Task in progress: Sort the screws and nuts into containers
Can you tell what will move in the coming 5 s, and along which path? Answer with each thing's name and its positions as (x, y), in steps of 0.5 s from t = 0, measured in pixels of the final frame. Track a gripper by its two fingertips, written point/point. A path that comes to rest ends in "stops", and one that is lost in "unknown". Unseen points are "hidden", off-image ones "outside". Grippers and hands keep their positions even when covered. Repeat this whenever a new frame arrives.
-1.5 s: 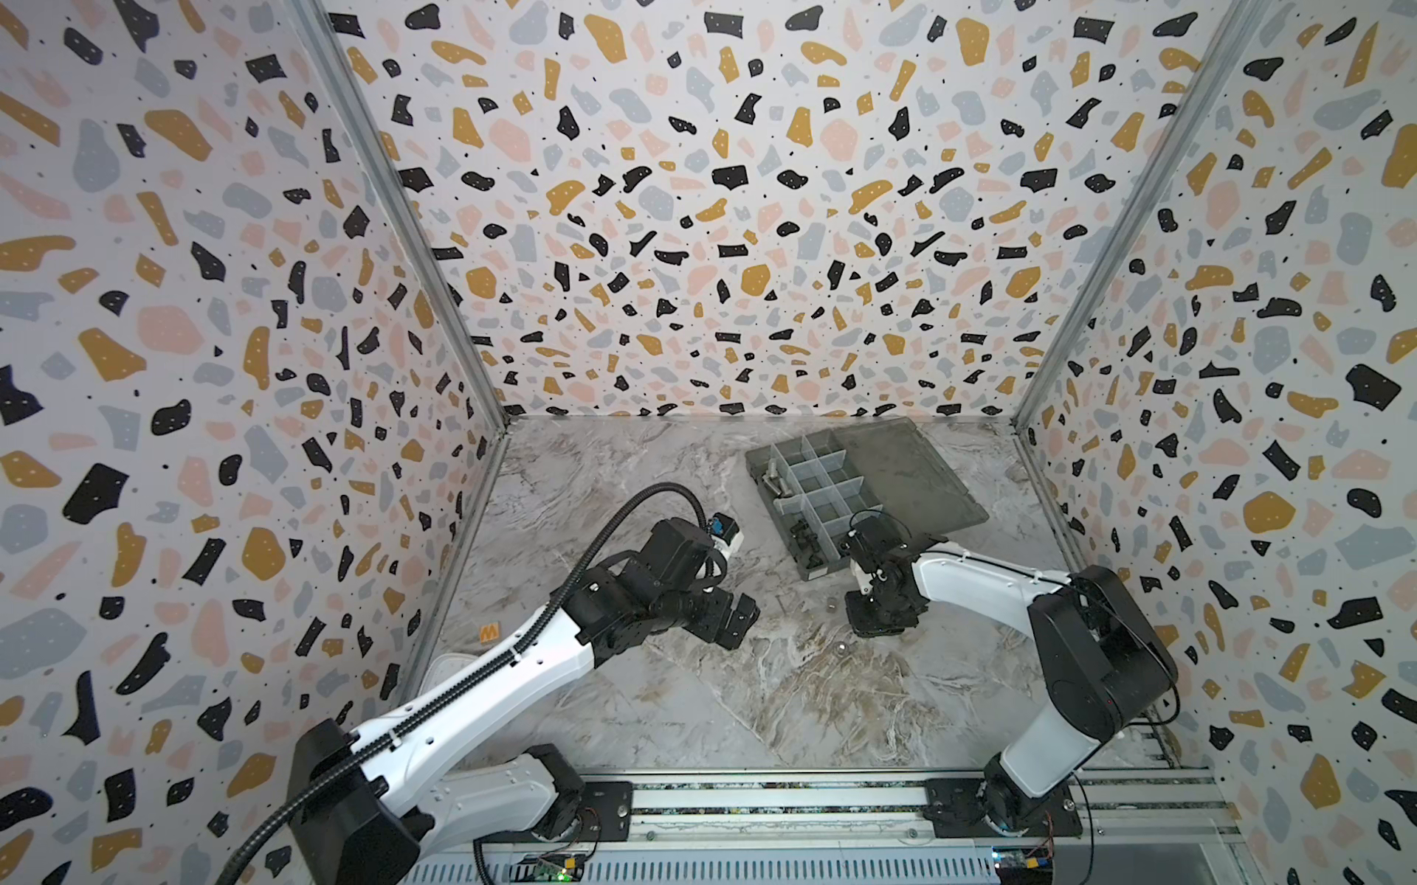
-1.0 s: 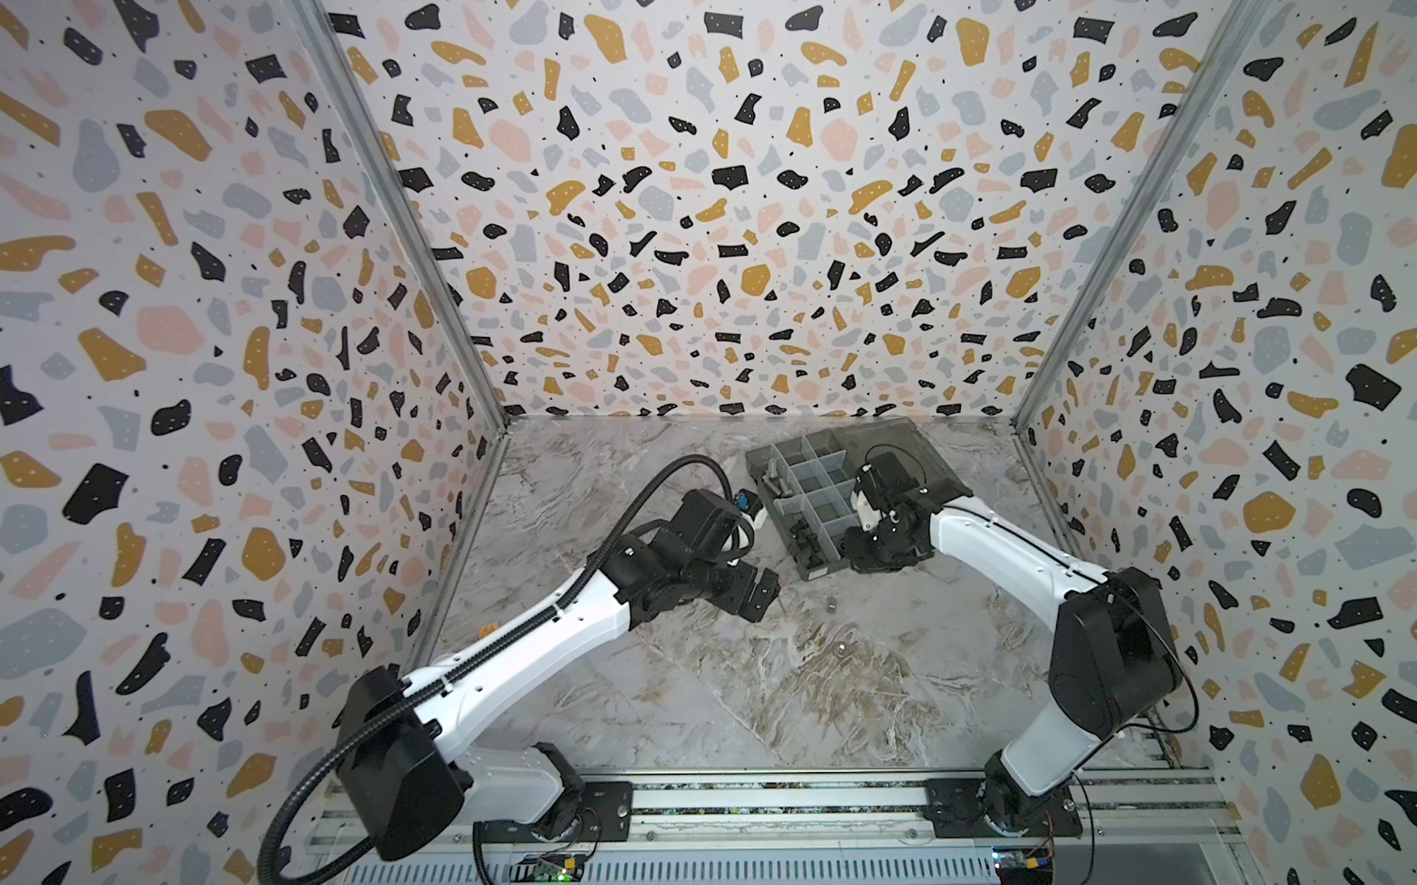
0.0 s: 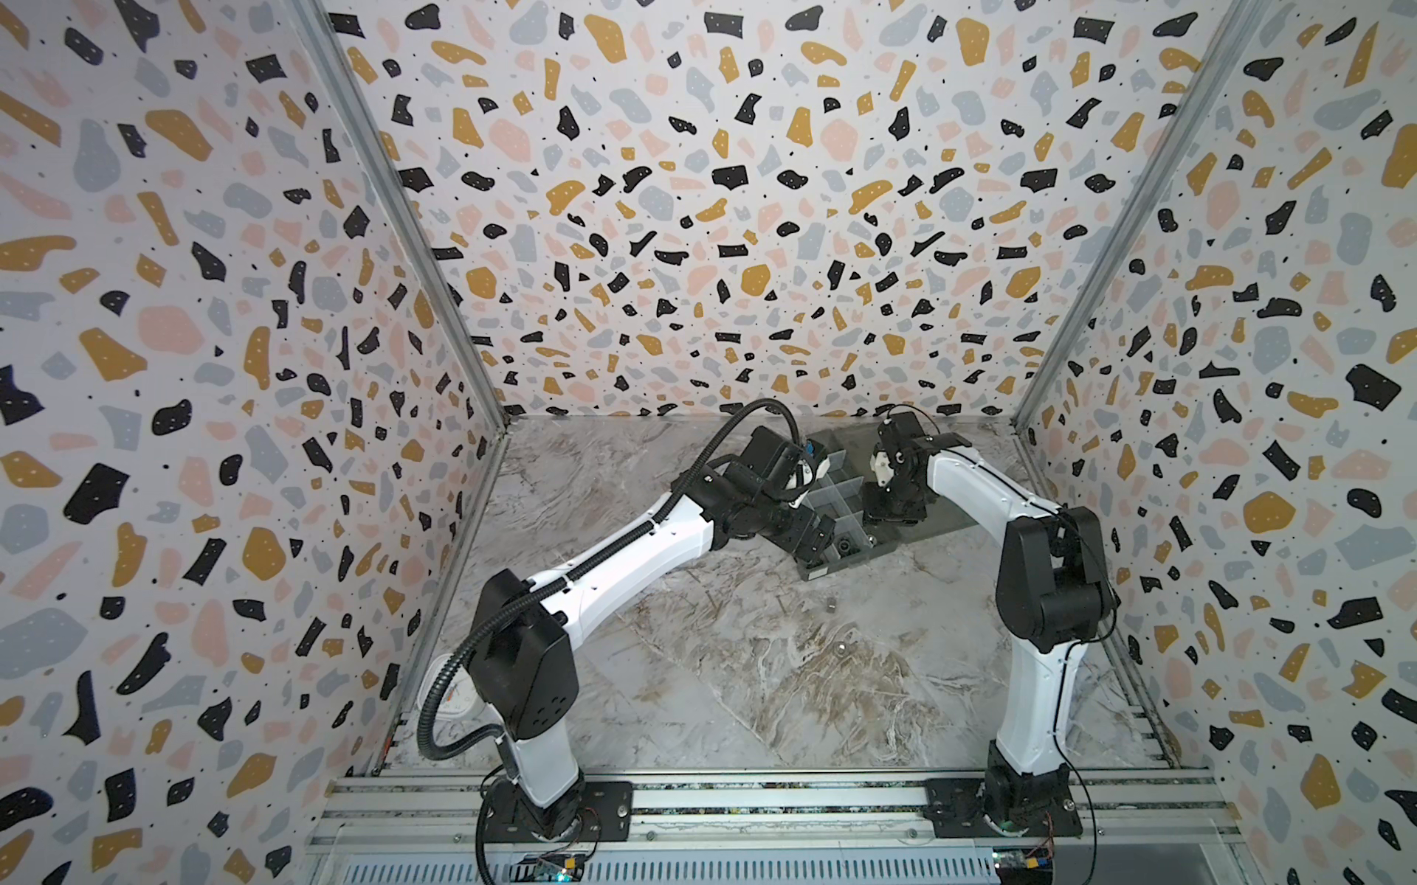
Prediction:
small silver nut: (841, 648) hidden hidden hidden hidden hidden hidden hidden (872, 535) hidden hidden
robot's left gripper: (785, 512)/(832, 541) (757, 539)/(805, 571) (709, 586)/(758, 618) (691, 594)/(743, 622) (681, 599)/(734, 626) (685, 601)/(738, 628) (714, 561)/(767, 589) (752, 524)/(804, 553) (756, 526)/(806, 555) (721, 559)/(773, 589) (687, 590)/(741, 614)
robot's right gripper: (863, 522)/(884, 523) (848, 546)/(870, 544) (824, 647)/(847, 643) (830, 655)/(853, 651) (832, 656)/(846, 654) (827, 633)/(841, 630) (844, 552)/(858, 551) (863, 526)/(876, 526) (867, 528)/(889, 528) (848, 560)/(866, 558) (827, 612)/(846, 609)

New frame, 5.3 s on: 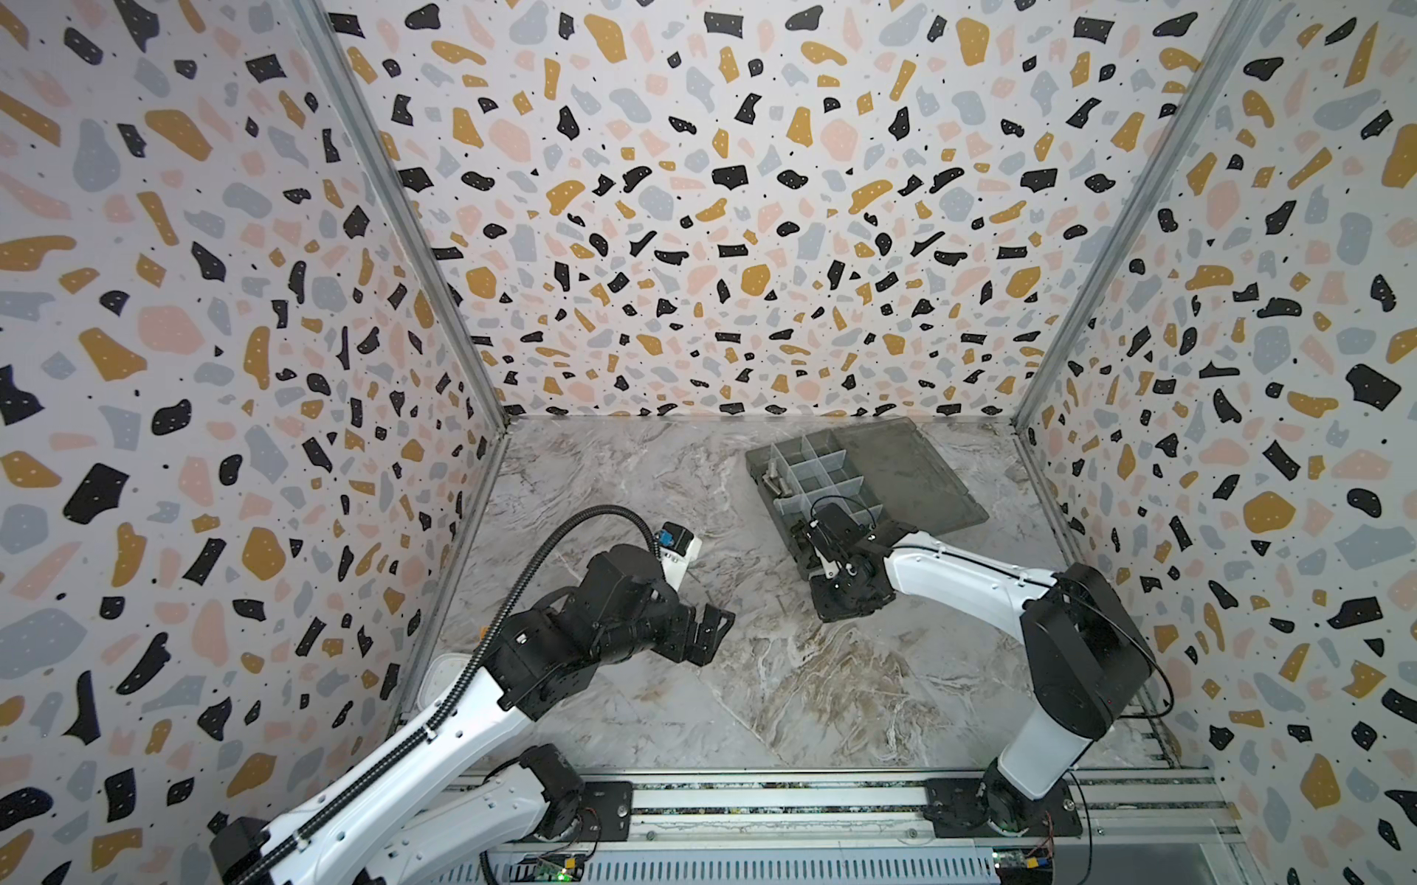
robot's left gripper: (676, 595)/(731, 617) (667, 598)/(723, 619) (669, 596)/(726, 617) (692, 576)/(747, 601) (752, 520)/(804, 548) (762, 520)/(812, 549) (760, 518)/(810, 548) (740, 517)/(792, 547) (691, 534)/(746, 555) (696, 528)/(752, 543) (696, 521)/(750, 538)
robot's right gripper: (822, 612)/(842, 608) (826, 614)/(843, 612) (827, 605)/(835, 603) (828, 577)/(836, 576) (857, 519)/(865, 520) (869, 531)/(876, 531) (871, 534)/(880, 534) (869, 519)/(886, 520) (842, 517)/(860, 515) (863, 536)/(880, 536) (857, 543)/(870, 542)

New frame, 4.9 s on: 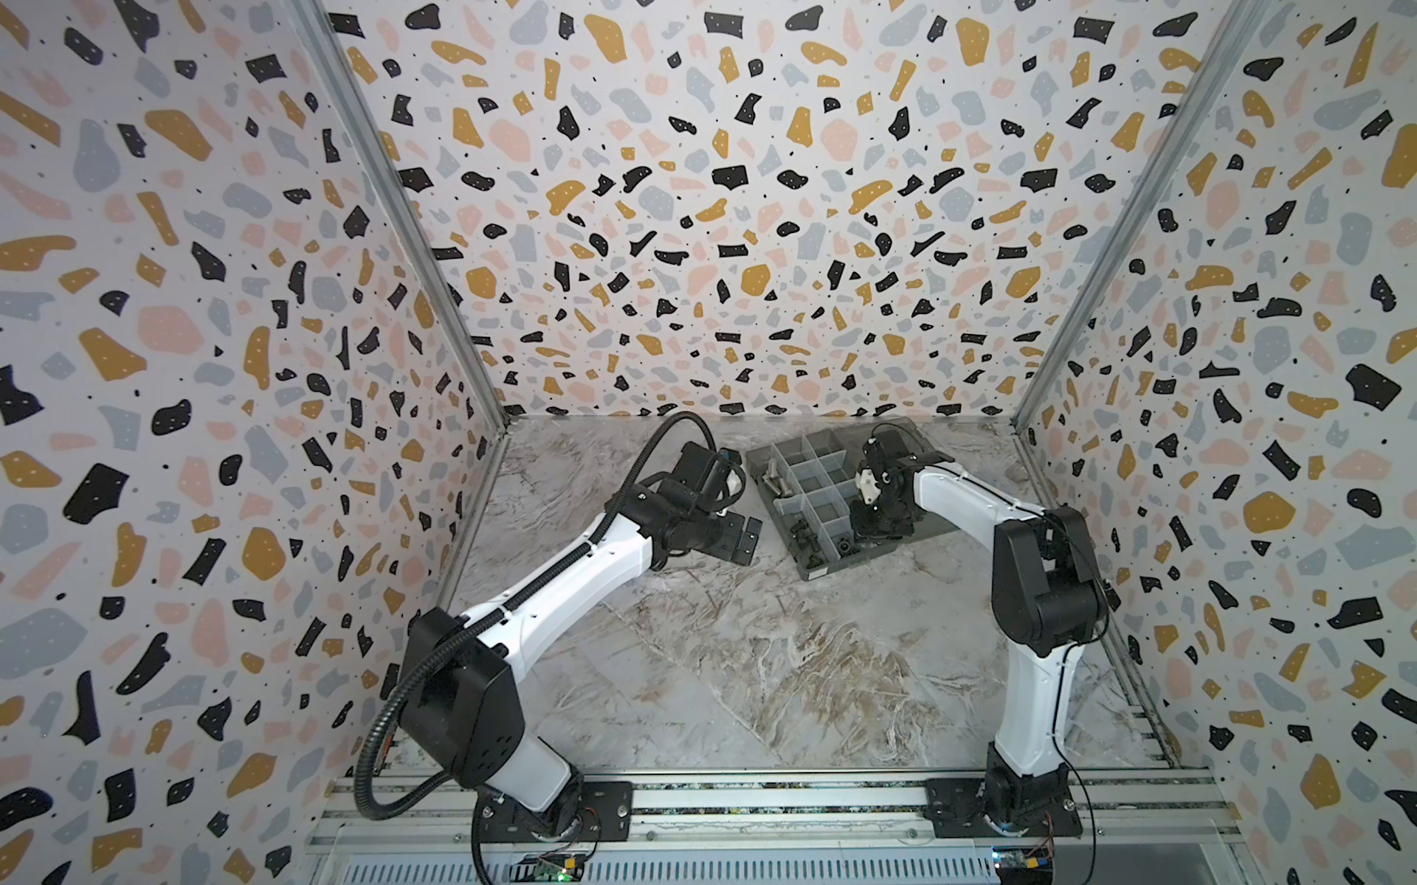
grey compartment box with open lid: (864, 491) (864, 491) (864, 491) (864, 491) (864, 491) (874, 506) (891, 532) (909, 557) stops
robot's left gripper: (700, 523)/(753, 540) (701, 522)/(753, 537) (703, 526)/(754, 541) (701, 523)/(753, 538) (699, 522)/(751, 537) (702, 522)/(754, 536) (702, 532)/(753, 546) (704, 533)/(755, 547) (675, 531)/(728, 542) (647, 531)/(702, 535) (645, 530)/(701, 535)
robot's right gripper: (855, 539)/(870, 539) (863, 554)/(876, 554) (869, 587)/(884, 586) (861, 549)/(878, 548) (861, 542)/(876, 541) (865, 557)/(877, 556) (864, 610)/(878, 609) (856, 557)/(879, 555) (801, 555)/(817, 550) (777, 581)/(790, 575) (775, 601)/(786, 594)

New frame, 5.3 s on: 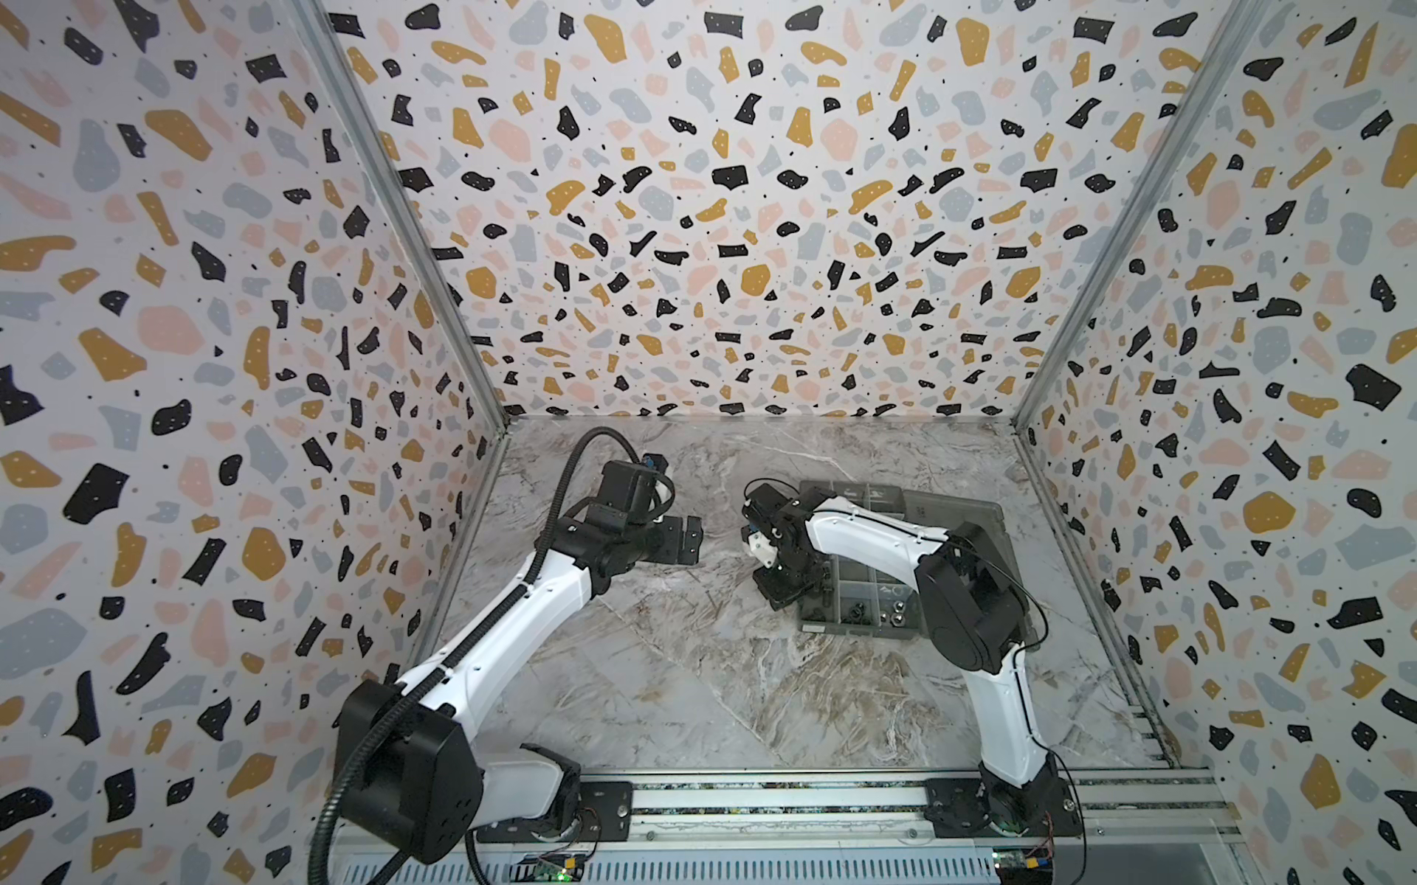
robot's left gripper: (644, 530)/(699, 535) (639, 531)/(695, 537) (637, 534)/(693, 541) (636, 535)/(692, 541) (637, 534)/(693, 540) (646, 519)/(701, 524) (658, 514)/(711, 519) (659, 514)/(712, 520) (650, 508)/(705, 513) (626, 544)/(683, 547) (601, 559)/(662, 555)
robot's right gripper: (775, 607)/(785, 601) (775, 607)/(786, 602) (786, 604)/(793, 601) (790, 607)/(791, 606) (780, 562)/(781, 562) (817, 545)/(818, 545) (859, 560)/(860, 560) (862, 569)/(863, 569) (845, 534)/(858, 532) (769, 569)/(780, 565) (719, 570)/(728, 564)

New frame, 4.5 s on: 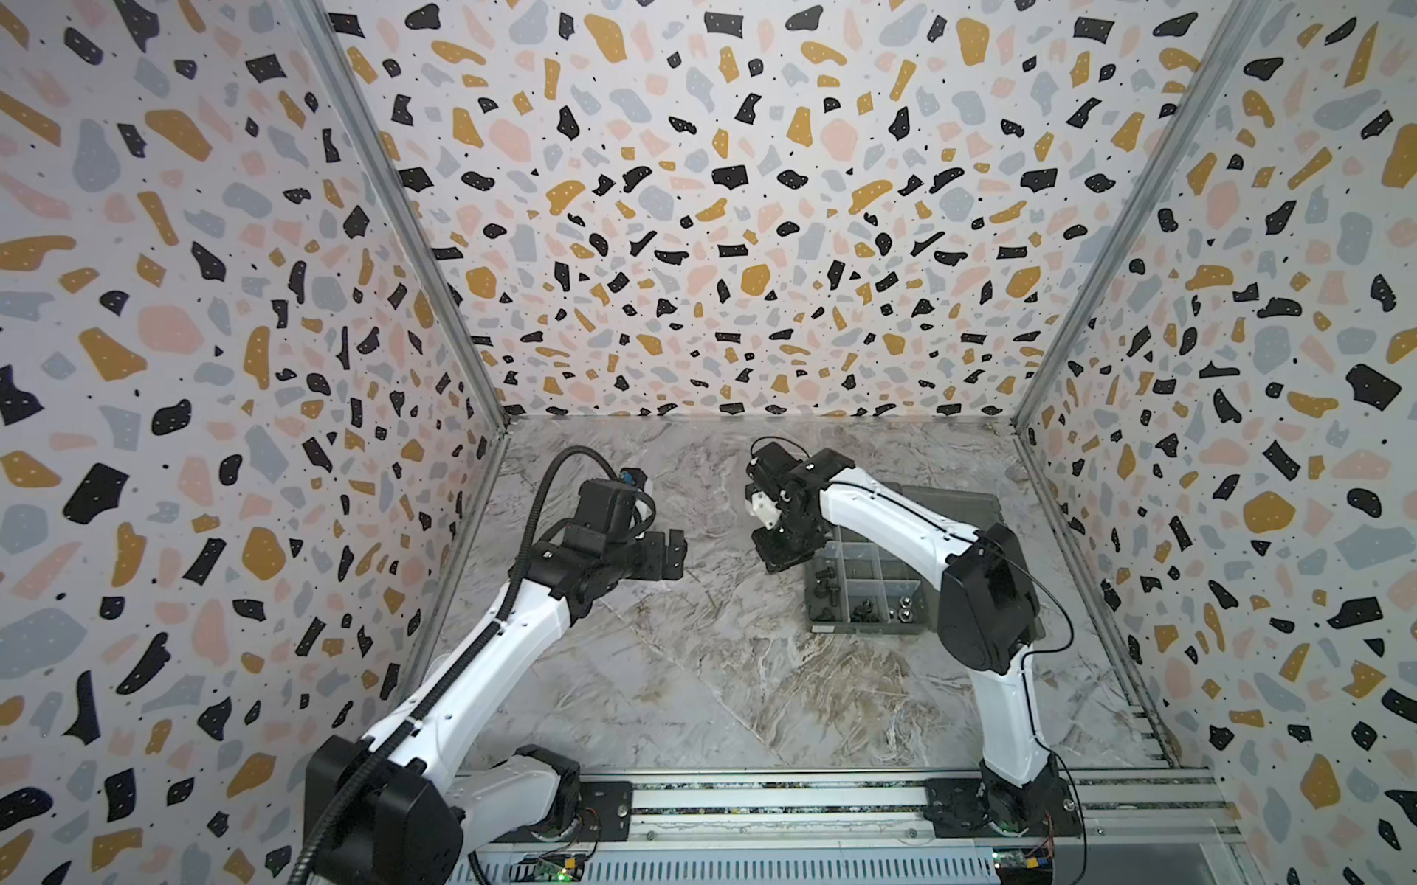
robot's left gripper: (626, 544)/(683, 547) (601, 559)/(662, 555) (591, 564)/(653, 560) (592, 565)/(654, 561) (591, 565)/(653, 562) (589, 566)/(651, 564) (589, 565)/(651, 562) (617, 552)/(676, 551) (654, 540)/(707, 538) (663, 539)/(712, 536) (656, 549)/(705, 545)
robot's right gripper: (769, 569)/(780, 565) (719, 570)/(728, 564) (697, 571)/(707, 563) (689, 585)/(699, 578) (690, 582)/(694, 579) (688, 583)/(689, 582) (710, 550)/(711, 549) (772, 541)/(773, 541) (843, 553)/(844, 553) (869, 567)/(870, 567) (861, 568)/(863, 568)

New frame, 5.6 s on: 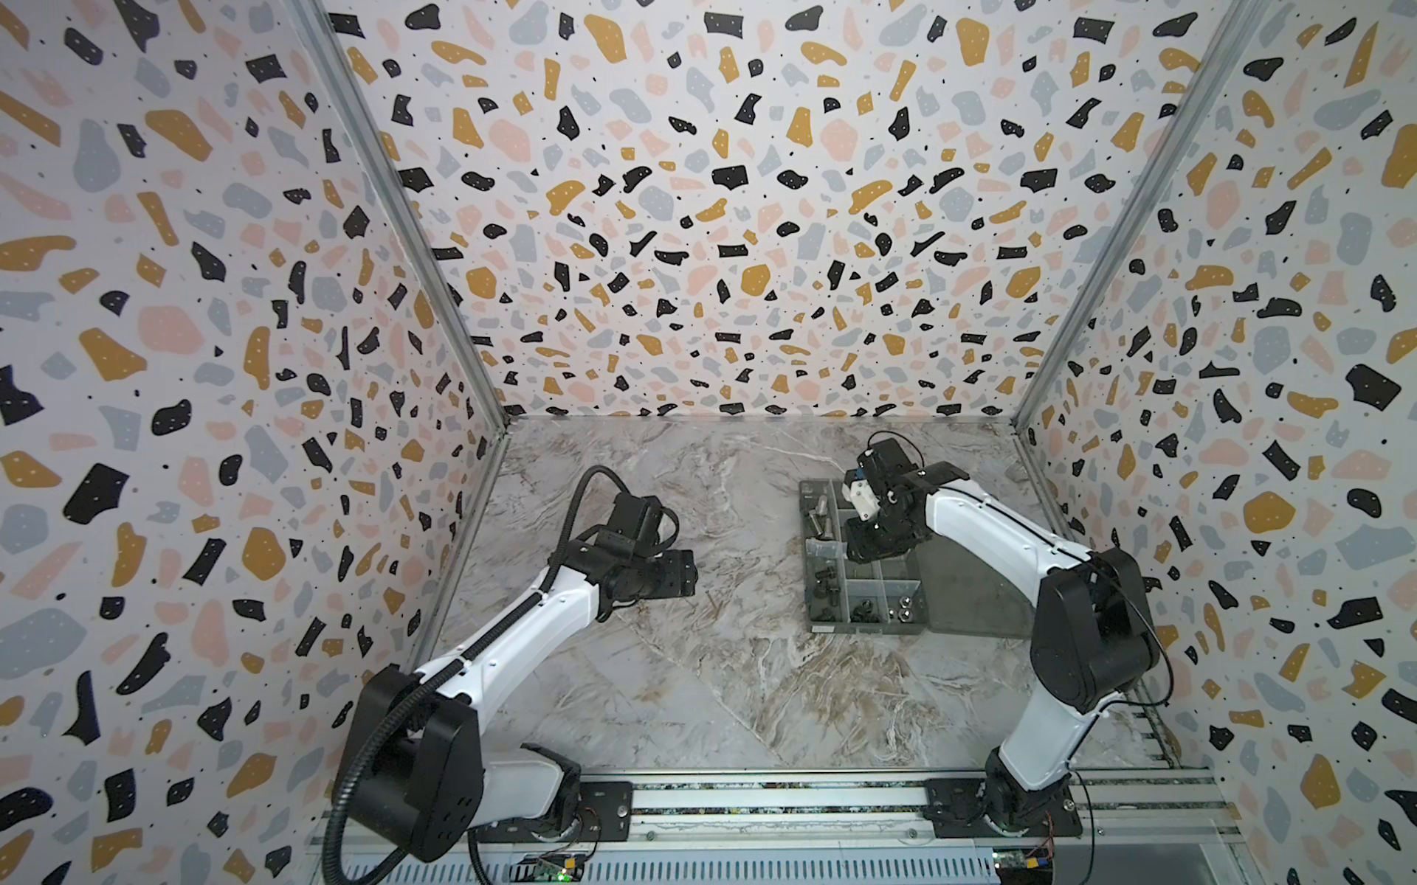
robot's left gripper: (653, 581)/(696, 576) (676, 609)/(710, 607) (683, 594)/(715, 590) (691, 602)/(716, 599) (696, 603)/(717, 601) (699, 605)/(701, 605) (697, 610)/(698, 610) (718, 566)/(719, 566) (795, 546)/(796, 546) (857, 554)/(858, 554) (866, 557)/(868, 557)
robot's right gripper: (848, 556)/(867, 552) (847, 548)/(867, 543) (859, 561)/(880, 556) (867, 567)/(888, 563) (880, 566)/(901, 563) (860, 574)/(894, 566) (843, 577)/(893, 564) (851, 569)/(904, 557) (900, 562)/(958, 562) (927, 568)/(989, 572) (930, 573)/(992, 576)

